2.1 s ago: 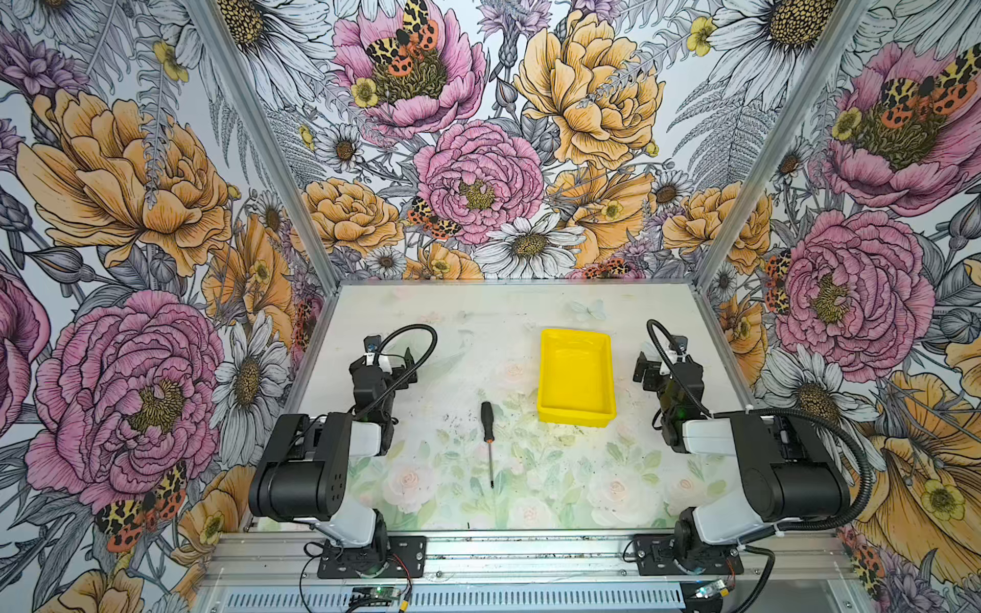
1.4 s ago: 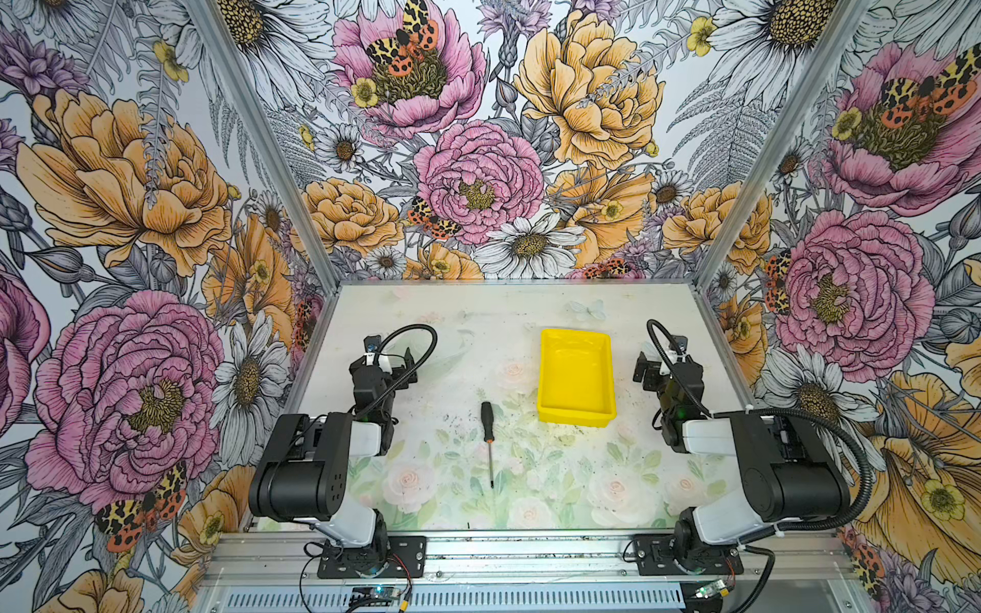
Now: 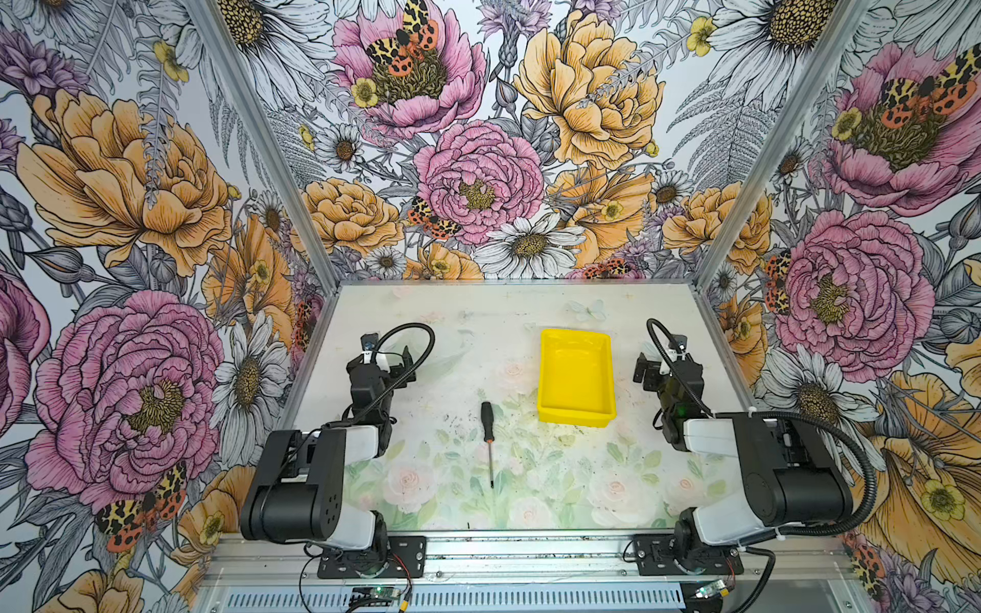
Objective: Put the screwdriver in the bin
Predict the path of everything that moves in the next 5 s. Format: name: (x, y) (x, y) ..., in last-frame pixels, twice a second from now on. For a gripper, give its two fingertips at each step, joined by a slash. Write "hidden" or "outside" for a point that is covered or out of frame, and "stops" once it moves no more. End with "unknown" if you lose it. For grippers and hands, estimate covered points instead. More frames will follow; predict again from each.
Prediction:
black-handled screwdriver: (489, 438) (489, 438) (489, 438) (489, 438) (489, 438) (489, 438) (489, 438) (491, 427) (507, 393) (535, 349) (557, 343)
left gripper: (377, 349)/(408, 346) (366, 340)/(396, 337) (400, 362)/(428, 358) (434, 376)/(458, 372) (462, 397)/(488, 395) (475, 421)/(502, 420) (479, 422)/(497, 422) (484, 412)/(498, 412) (499, 379)/(513, 379) (527, 337)/(541, 337) (549, 332)/(563, 332)
right gripper: (641, 352)/(668, 354) (637, 341)/(666, 342) (592, 356)/(621, 354) (541, 398)/(569, 384) (530, 429)/(556, 409) (542, 442)/(569, 424) (544, 438)/(571, 422) (551, 428)/(578, 413) (564, 411)/(592, 400) (578, 392)/(608, 384) (586, 386)/(615, 380)

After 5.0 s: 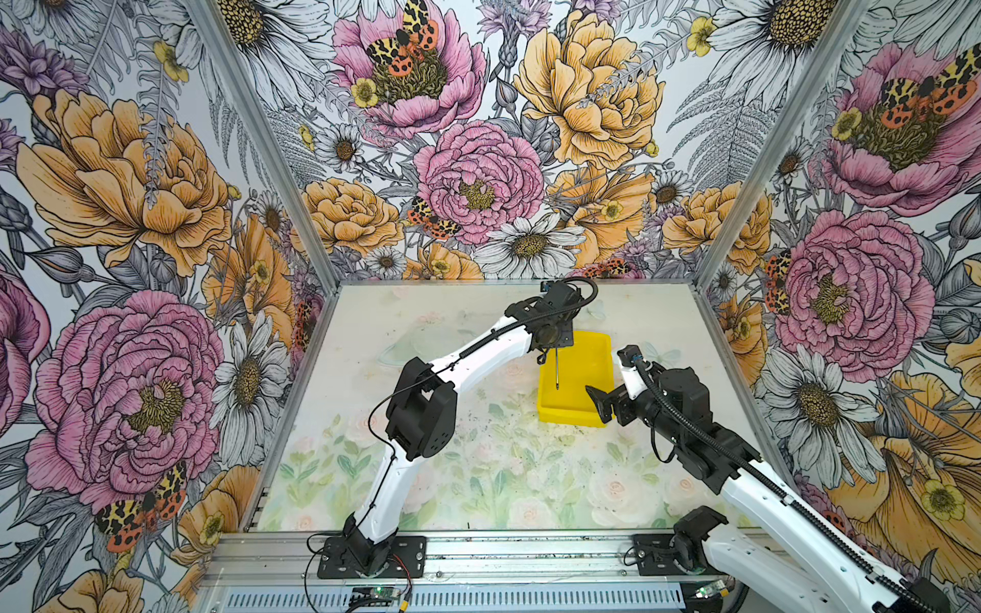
black-handled screwdriver: (556, 342) (566, 362) (568, 374) stops
left gripper: (549, 331)/(563, 331) (559, 349)/(573, 349) (562, 362)/(576, 362) (561, 367)/(575, 367) (561, 368)/(575, 368) (561, 368)/(575, 368) (558, 368)/(578, 368) (554, 364)/(575, 364) (541, 367)/(564, 367) (479, 379)/(505, 379) (409, 386)/(435, 383)
right gripper: (586, 386)/(615, 380) (586, 385)/(615, 379) (588, 382)/(617, 376) (591, 380)/(618, 375) (592, 379)/(619, 374) (592, 379)/(619, 374) (592, 379)/(619, 374) (596, 376)/(624, 371) (599, 371)/(627, 368) (613, 365)/(642, 365) (631, 368)/(660, 370)

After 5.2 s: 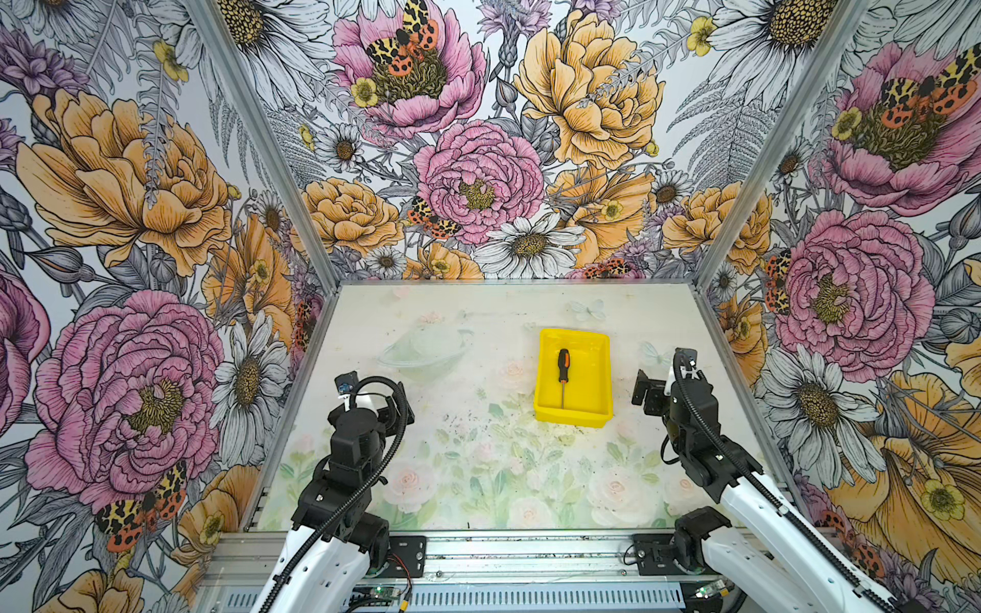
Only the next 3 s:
left gripper: (377, 389)/(403, 385) (373, 388)/(400, 384) (371, 381)/(398, 378) (369, 362)/(398, 359) (371, 357)/(400, 354) stops
right gripper: (639, 369)/(668, 372) (655, 372)/(684, 376) (654, 367)/(683, 371) (650, 352)/(677, 356) (643, 352)/(671, 355) stops

